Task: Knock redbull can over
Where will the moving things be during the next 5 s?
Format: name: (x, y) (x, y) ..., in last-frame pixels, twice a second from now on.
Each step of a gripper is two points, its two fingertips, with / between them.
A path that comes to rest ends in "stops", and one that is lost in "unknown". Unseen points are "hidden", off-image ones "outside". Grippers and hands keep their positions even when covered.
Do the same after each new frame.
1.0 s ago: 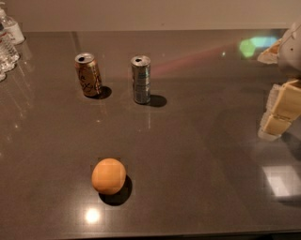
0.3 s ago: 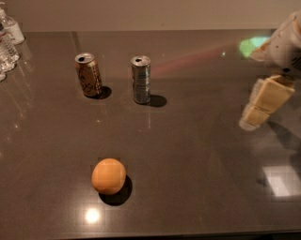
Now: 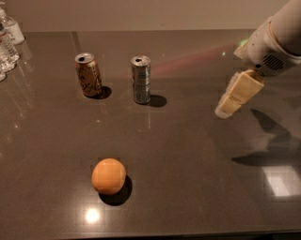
slim silver Red Bull can: (141, 80) (141, 80) (141, 80) (141, 80) (141, 80) (141, 80) (141, 80) (140, 80) (142, 81) (147, 80) (158, 80)
robot gripper with beige fingers: (221, 114)/(235, 53) (200, 104)/(219, 55) (181, 96)/(205, 52) (166, 93)/(188, 50) (151, 90)/(172, 49) (138, 88)/(158, 49) (130, 89)/(149, 51) (128, 84)/(141, 59) (130, 79)/(137, 66) (135, 78)/(141, 65) (145, 80)/(150, 67)

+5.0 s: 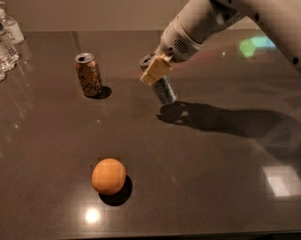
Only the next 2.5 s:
slim silver Red Bull can: (158, 80) (171, 87) (179, 95) (184, 101) (183, 105) (180, 108)
robot gripper with beige fingers: (145, 80)/(150, 67) (158, 90)/(161, 75) (165, 99)/(168, 83) (169, 106)/(171, 89) (169, 116)/(174, 89) (168, 123)/(175, 88)

